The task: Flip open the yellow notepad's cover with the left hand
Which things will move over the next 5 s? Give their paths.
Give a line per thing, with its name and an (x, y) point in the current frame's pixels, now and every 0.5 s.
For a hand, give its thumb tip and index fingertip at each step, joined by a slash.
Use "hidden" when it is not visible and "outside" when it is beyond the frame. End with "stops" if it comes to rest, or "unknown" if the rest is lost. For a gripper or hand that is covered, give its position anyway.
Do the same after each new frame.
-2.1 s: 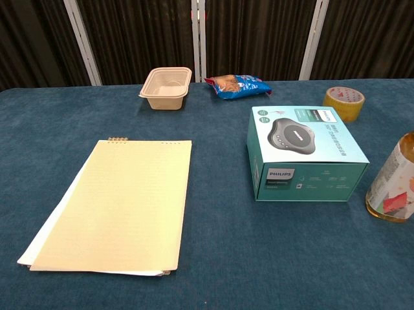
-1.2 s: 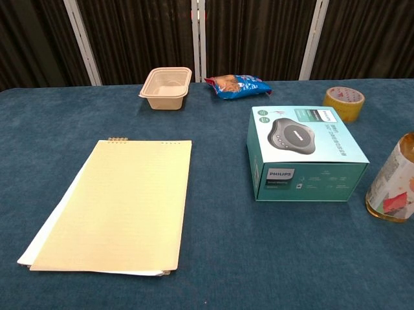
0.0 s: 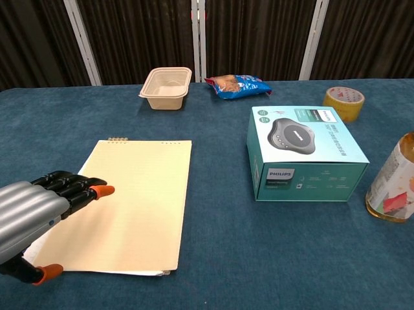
yellow spiral notepad: (119, 207) (119, 207) (119, 206) (124, 197) (131, 185) (135, 180) (133, 181) (131, 183) (128, 183) (122, 184) (113, 198)
left robot hand: (61, 268)/(113, 189) (72, 276)/(124, 198) (79, 274)/(127, 198) (83, 257)/(126, 192) (87, 233)/(126, 187) (89, 222)/(125, 179) (87, 200)/(121, 154) (84, 196)/(118, 150) (84, 179)/(106, 150) (70, 164)/(86, 150) (36, 176)/(60, 158)

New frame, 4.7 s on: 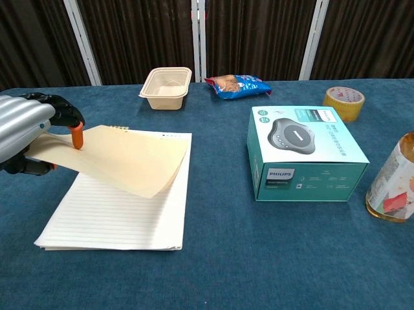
yellow spiral notepad: (119, 185) (109, 207) (101, 223) (101, 224) (109, 197) (112, 178) (115, 178) (118, 178) (118, 189) (118, 195) (118, 194)
left robot hand: (61, 162)/(78, 147) (19, 185)/(48, 166) (7, 193)/(29, 171) (10, 163)/(29, 145) (35, 88)/(54, 77) (58, 57)/(72, 46) (75, 59)/(85, 49) (87, 76)/(106, 26) (70, 56)/(84, 10) (55, 57)/(68, 3) (49, 76)/(63, 6)

